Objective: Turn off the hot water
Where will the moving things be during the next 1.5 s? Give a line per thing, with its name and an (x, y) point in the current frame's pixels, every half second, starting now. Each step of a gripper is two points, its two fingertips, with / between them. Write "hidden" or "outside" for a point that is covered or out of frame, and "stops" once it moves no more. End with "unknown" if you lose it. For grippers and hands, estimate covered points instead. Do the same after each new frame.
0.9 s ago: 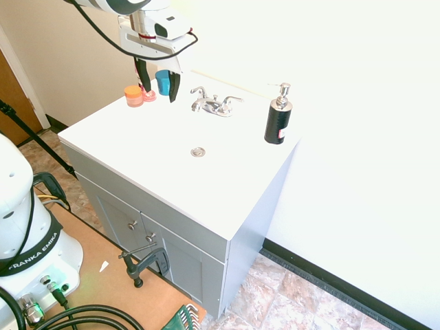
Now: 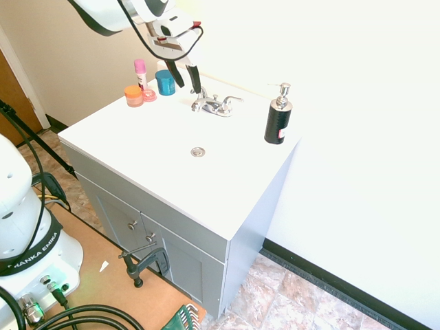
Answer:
robot gripper: (182, 87)/(198, 93) (194, 91)/(209, 96) (190, 89)/(205, 95) (188, 85)/(203, 90)

